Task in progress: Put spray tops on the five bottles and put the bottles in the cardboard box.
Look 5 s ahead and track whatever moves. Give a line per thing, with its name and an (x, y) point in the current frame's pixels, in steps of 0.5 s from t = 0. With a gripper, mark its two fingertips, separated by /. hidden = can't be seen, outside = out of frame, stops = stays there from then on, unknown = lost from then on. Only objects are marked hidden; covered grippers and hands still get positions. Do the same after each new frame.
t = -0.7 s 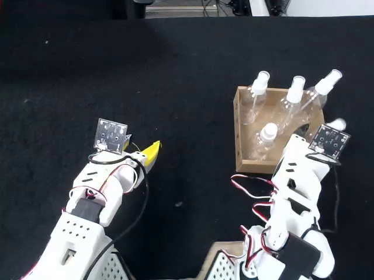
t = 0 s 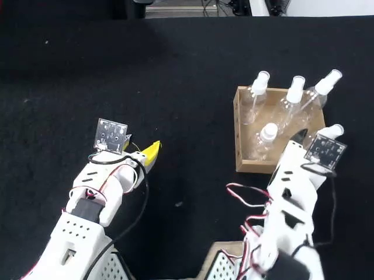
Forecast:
clear spray bottle: (316, 145) (323, 146) (327, 147) (325, 148) (320, 147) (318, 145) stops
left gripper: (160, 141)/(131, 135) (160, 141)/(131, 135) (160, 142)/(131, 136) (160, 143)/(131, 137) (136, 142)/(131, 141) (130, 141)/(126, 140) (118, 148)/(113, 147) (101, 181)/(97, 179) (106, 190)/(102, 188) (110, 189)/(105, 188) (110, 188)/(105, 187)
right gripper: (307, 129)/(326, 143) (313, 139)/(332, 153) (312, 150)/(331, 162) (300, 159)/(323, 169) (272, 177)/(296, 179) (244, 182)/(266, 182) (221, 189)/(232, 184) (233, 184)/(239, 183) stops

